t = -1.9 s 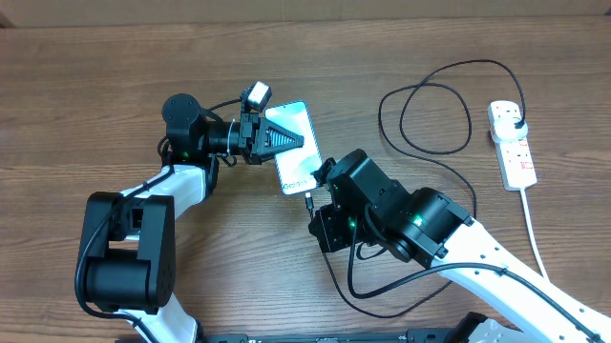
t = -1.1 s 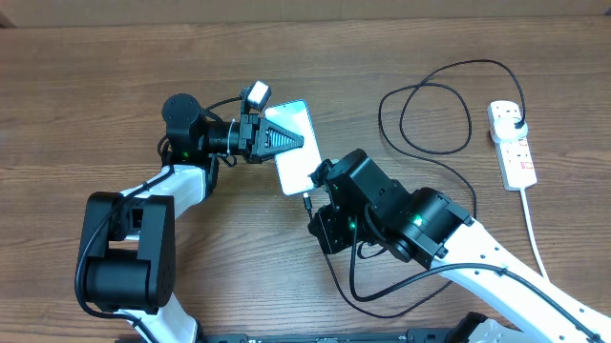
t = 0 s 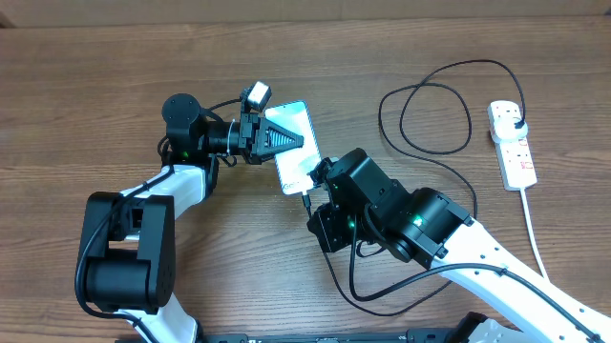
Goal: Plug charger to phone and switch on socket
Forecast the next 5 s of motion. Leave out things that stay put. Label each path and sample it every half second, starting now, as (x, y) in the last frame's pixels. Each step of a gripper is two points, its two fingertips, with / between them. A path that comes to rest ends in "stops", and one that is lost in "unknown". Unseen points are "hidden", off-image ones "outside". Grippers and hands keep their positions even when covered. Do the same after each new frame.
Galaxy smartphone: (294, 148) (294, 148) (294, 148) (294, 147) (293, 146) (294, 147) (294, 147) (294, 147) (292, 144) (289, 140) (311, 141)
black charger cable plug: (306, 200) (307, 200) (307, 200) (307, 199) (307, 196) (308, 197) (308, 198) (308, 198) (307, 194) (305, 191) (326, 190)
robot's right gripper: (313, 226)/(314, 226) (315, 226)/(315, 226) (315, 226)/(315, 226) (314, 225)/(314, 225) (312, 217)/(313, 217) (298, 219)/(326, 206) (298, 226)/(319, 217) (308, 218)/(312, 217) (306, 210)/(306, 210) (304, 205)/(304, 205) (296, 212)/(327, 201)

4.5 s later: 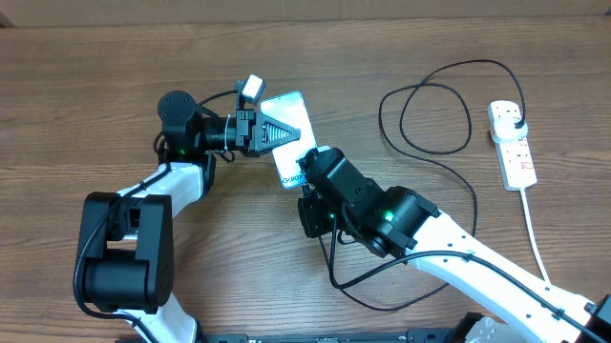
Galaxy smartphone: (289, 140) (311, 141) (333, 141) (339, 151) (292, 164) (295, 177) (295, 177) (294, 177) (296, 177) (300, 176) (304, 175)
black charger cable plug: (305, 191) (326, 190) (347, 189) (347, 200) (294, 211) (296, 222) (297, 220) (297, 218) (299, 217) stops
robot's left gripper: (300, 135)/(300, 135) (305, 138)/(305, 138) (353, 137)/(353, 137) (338, 151)/(341, 150) (299, 158)/(300, 158) (301, 178)/(304, 177) (300, 182)/(311, 177) (291, 177)/(310, 169) (285, 172)/(308, 167) (284, 169)/(313, 164) (281, 165)/(314, 160)
robot's right gripper: (304, 205)/(304, 205) (296, 212)/(327, 201) (337, 229)/(384, 206) (384, 225)/(437, 212) (378, 212)/(431, 203) (361, 216)/(412, 208) (349, 214)/(401, 208) (320, 202)/(371, 197) (299, 189)/(348, 187) (324, 184)/(375, 189) (420, 146)/(463, 177)

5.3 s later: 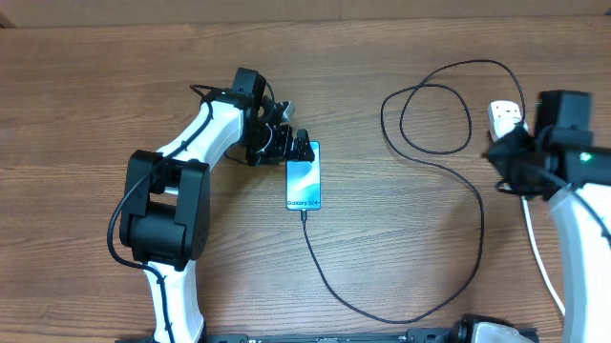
robot's left gripper: (277, 162)/(311, 159) (274, 161)/(308, 158) (254, 162)/(292, 160) (241, 125)/(282, 127) (240, 125)/(281, 127) (239, 129)/(280, 130) (191, 110)/(246, 114) (149, 160)/(219, 167) (131, 212)/(197, 209) (131, 219)/(195, 210) (132, 220)/(195, 212)
robot's right gripper: (493, 153)/(505, 168) (527, 140)/(527, 141) (527, 147)/(527, 147) (527, 139)/(527, 139) (531, 137)/(531, 137) (522, 143)/(522, 143) (509, 152)/(509, 152) (566, 144)/(566, 144) (558, 263)/(558, 263) (540, 269)/(540, 269) (480, 228)/(541, 236)

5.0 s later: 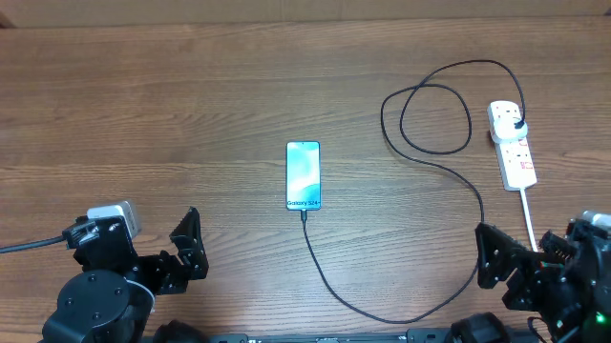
robot's left gripper: (132, 220)/(195, 212) (132, 220)/(195, 212) (133, 221)/(195, 212) (133, 221)/(195, 212) (133, 221)/(195, 212) (133, 221)/(195, 212) (133, 221)/(195, 212) (133, 221)/(195, 212) (133, 221)/(195, 212) (135, 227)/(197, 219) (175, 203)/(225, 204)
robot's right gripper: (480, 228)/(541, 236) (477, 221)/(538, 229) (483, 195)/(536, 209) (488, 183)/(537, 195) (457, 180)/(511, 173) (438, 190)/(491, 180) (431, 195)/(481, 186) (437, 193)/(485, 187) stops

